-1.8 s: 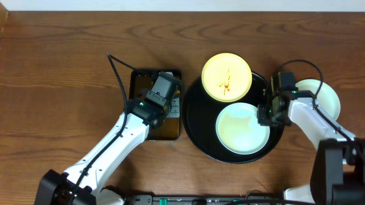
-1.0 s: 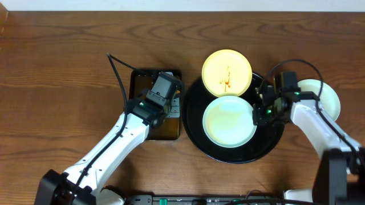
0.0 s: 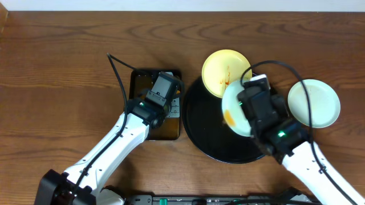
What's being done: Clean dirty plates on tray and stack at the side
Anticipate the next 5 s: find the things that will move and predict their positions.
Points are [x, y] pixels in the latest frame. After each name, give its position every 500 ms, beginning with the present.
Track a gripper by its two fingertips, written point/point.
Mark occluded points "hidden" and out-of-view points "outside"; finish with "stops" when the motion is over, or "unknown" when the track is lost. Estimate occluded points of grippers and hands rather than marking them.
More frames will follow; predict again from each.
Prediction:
yellow plate: [227, 74] [227, 75] [227, 76] [227, 76] [227, 76] [227, 76] [226, 80] [225, 91] [224, 101] [217, 109] [210, 113]
pale green plate: [245, 108] [271, 105] [298, 104] [325, 102] [315, 104] stops
green and orange sponge: [172, 95] [172, 95] [172, 95] [172, 95] [172, 95] [172, 95] [172, 94] [172, 94] [173, 93] [192, 95] [218, 109]
robot's left gripper: [167, 101]/[168, 101] [167, 101]/[168, 101] [167, 102]/[168, 102] [167, 102]/[168, 102] [166, 103]/[168, 103] [165, 103]/[167, 103] [163, 102]/[164, 102] [163, 101]/[164, 101] [163, 100]/[165, 101] [195, 93]/[196, 93] [218, 111]/[219, 111]
robot's right gripper: [268, 98]/[268, 98] [275, 92]/[275, 92] [311, 92]/[311, 92] [319, 98]/[321, 99] [269, 96]/[280, 98] [261, 67]/[278, 67] [249, 78]/[259, 78] [249, 80]/[251, 80] [247, 98]/[247, 98] [237, 108]/[237, 108] [234, 111]/[234, 111]

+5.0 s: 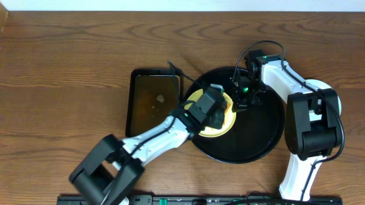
yellow plate: [210, 113] [210, 112] [210, 112] [211, 113] [211, 114] [210, 114] [209, 114] [210, 110] [225, 94] [252, 112] [257, 109]
green and orange sponge: [218, 109] [216, 111] [202, 100] [209, 101] [207, 105] [187, 99] [172, 95] [165, 95] stops
robot's left gripper: [218, 111]/[219, 111] [208, 114]/[209, 115] [198, 102]/[199, 103] [210, 102]/[211, 102] [202, 112]/[203, 112] [184, 101]/[185, 102] [161, 102]/[162, 102] [158, 103]/[159, 103] stops
robot's right gripper: [234, 111]/[234, 111] [234, 111]/[234, 111] [234, 111]/[234, 111] [235, 112]/[235, 112] [234, 112]/[234, 112] [234, 112]/[234, 112] [231, 110]/[234, 110] [228, 109]/[228, 109] [252, 92]/[252, 92] [278, 108]/[278, 108] [283, 105]/[283, 105]

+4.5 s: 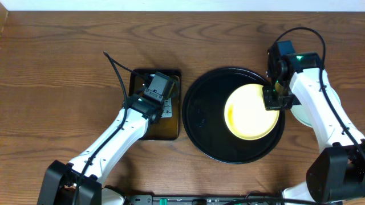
yellow plate: [252, 112] [257, 109] [253, 99] [244, 79] [267, 84] [289, 89] [308, 94] [311, 97] [314, 101] [315, 103] [316, 104]
green and orange sponge: [164, 96] [164, 96] [164, 95] [164, 95] [161, 97] [158, 100] [155, 102] [154, 102] stops
robot's left gripper: [155, 104]/[157, 104] [155, 104]/[157, 104] [157, 101]/[158, 101] [157, 101]/[158, 101] [157, 100]/[158, 100] [150, 101]/[151, 101] [140, 103]/[157, 104] [128, 110]/[149, 110] [126, 122]/[148, 121] [109, 127]/[133, 123] [109, 127]/[133, 123]
robot's right gripper: [278, 108]/[278, 108] [283, 105]/[283, 105] [274, 91]/[274, 91] [264, 84]/[264, 84] [280, 84]/[280, 84] [322, 95]/[322, 95] [329, 95]/[340, 101] [279, 94]/[298, 101] [269, 110]/[297, 115] [278, 118]/[310, 123] [275, 120]/[307, 123]

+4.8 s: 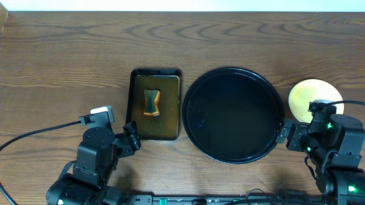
robot's left gripper: [109, 127]/[133, 123] [109, 127]/[133, 123] [109, 127]/[133, 123] [109, 127]/[133, 123] [109, 127]/[133, 123] [109, 127]/[133, 123] [100, 127]/[124, 121] [95, 123]/[116, 116] [97, 119]/[118, 114] stops
robot's right gripper: [278, 119]/[310, 123] [277, 116]/[310, 119] [278, 107]/[312, 105] [267, 116]/[297, 116] stops

